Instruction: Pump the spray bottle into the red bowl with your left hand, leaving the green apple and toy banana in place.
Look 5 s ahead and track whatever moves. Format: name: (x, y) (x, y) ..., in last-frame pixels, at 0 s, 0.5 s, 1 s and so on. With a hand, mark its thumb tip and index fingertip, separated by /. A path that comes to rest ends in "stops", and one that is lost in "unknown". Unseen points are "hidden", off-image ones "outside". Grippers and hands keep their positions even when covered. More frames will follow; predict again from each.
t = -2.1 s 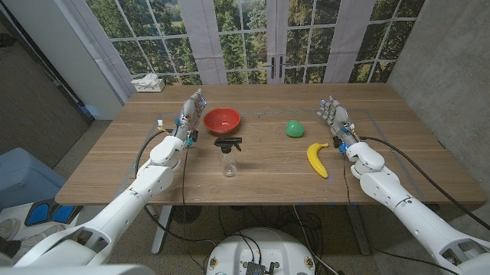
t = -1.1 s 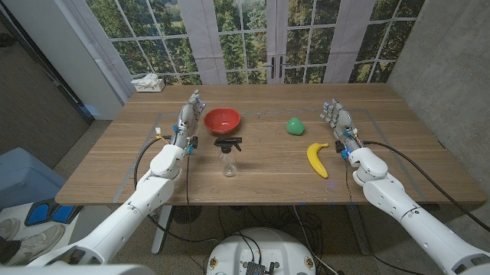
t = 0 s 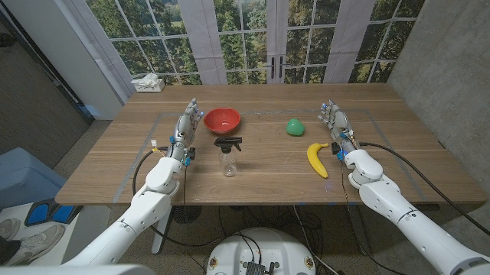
left robot hand: (202, 114)/(194, 99) (201, 118)/(194, 104) (201, 123)/(194, 108) (201, 126)/(194, 112) (202, 129)/(195, 114) (204, 132)/(197, 117) (206, 134)/(199, 119) (208, 133)/(203, 117) (216, 138)/(214, 116) (224, 142)/(224, 114) (231, 148)/(234, 115)
right robot hand: (319, 117)/(330, 101) (319, 118)/(330, 102) (319, 119)/(329, 102) (318, 120)/(329, 103) (318, 120)/(328, 104) (319, 120)/(329, 104) (320, 120)/(330, 104) (321, 121)/(331, 105) (324, 121)/(334, 106) (327, 121)/(336, 106) (331, 122)/(340, 108)

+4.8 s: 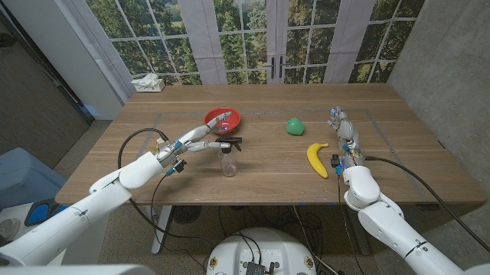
left robot hand: (229, 145)/(230, 113) (232, 152)/(237, 119) (232, 157)/(237, 123) (234, 160)/(239, 127) (238, 159)/(246, 132) (241, 158)/(251, 137) (242, 159)/(252, 137) (243, 159)/(252, 139) (246, 158)/(251, 142) (247, 159)/(249, 144) (246, 159)/(246, 142)
right robot hand: (329, 121)/(338, 107) (333, 123)/(342, 108) (333, 122)/(343, 108) (334, 120)/(343, 106) (336, 120)/(344, 106) (339, 121)/(346, 107) (341, 122)/(349, 108) (343, 123)/(350, 109) stops

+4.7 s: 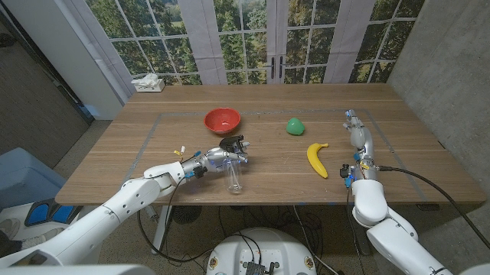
clear spray bottle with black trigger: (233, 163) (234, 163) (233, 158) (232, 153) (229, 151) (223, 149) (215, 147) (207, 145) (198, 142) (190, 140) (185, 137)
left robot hand: (247, 160)/(248, 144) (246, 159)/(244, 141) (245, 153)/(245, 136) (244, 147)/(245, 131) (240, 146)/(243, 131) (235, 145)/(238, 131) (227, 143)/(230, 128) (219, 141)/(222, 127) (210, 138)/(214, 125) (201, 137)/(206, 123) (194, 134)/(201, 120)
right robot hand: (345, 125)/(351, 110) (343, 125)/(350, 110) (341, 122)/(350, 108) (340, 119)/(349, 105) (339, 117)/(349, 103) (338, 115)/(348, 102) (334, 112)/(345, 99) (331, 110)/(343, 98) (330, 108)/(343, 96) stops

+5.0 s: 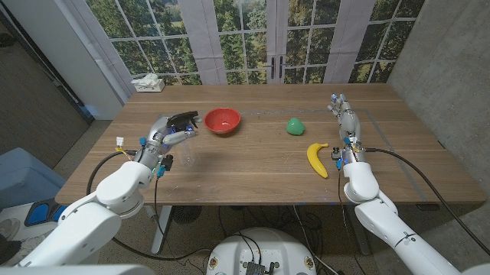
clear spray bottle with black trigger: (185, 137) (184, 134) (183, 131) (182, 128) (182, 125) (183, 120) (186, 115) (189, 112) stops
left robot hand: (194, 134)/(201, 120) (194, 130)/(200, 117) (193, 126)/(199, 114) (193, 122)/(198, 111) (191, 119)/(198, 108) (191, 115)/(198, 104) (194, 109)/(201, 101) (198, 107)/(204, 99) (201, 105)/(208, 98) stops
right robot hand: (328, 107)/(341, 95) (327, 106)/(340, 94) (325, 105)/(338, 93) (323, 104)/(337, 92) (321, 102)/(336, 90) (319, 101)/(335, 89) (319, 101)/(335, 89) (320, 101)/(336, 89) (323, 102)/(339, 90) stops

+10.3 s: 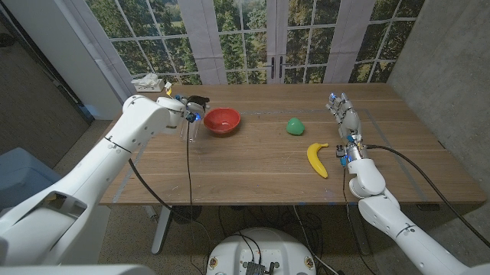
clear spray bottle with black trigger: (192, 118) (192, 118) (194, 118) (196, 119) (198, 121) (200, 123) (203, 125) (206, 130) (210, 135) (212, 139) (214, 142)
left robot hand: (202, 112)/(207, 106) (202, 110)/(207, 104) (203, 110)/(209, 102) (205, 111)/(210, 100) (207, 113)/(212, 101) (209, 116)/(214, 102) (213, 117)/(219, 104) (216, 121)/(224, 110) (221, 125)/(228, 115) (225, 130)/(232, 121) (227, 132)/(235, 124)
right robot hand: (327, 105)/(343, 94) (329, 105)/(345, 94) (330, 105)/(347, 94) (332, 106)/(349, 95) (332, 107)/(349, 97) (332, 110)/(350, 99) (333, 112)/(354, 100) (334, 113)/(355, 102) (335, 114)/(356, 103) (337, 116)/(358, 105) (338, 117)/(360, 106)

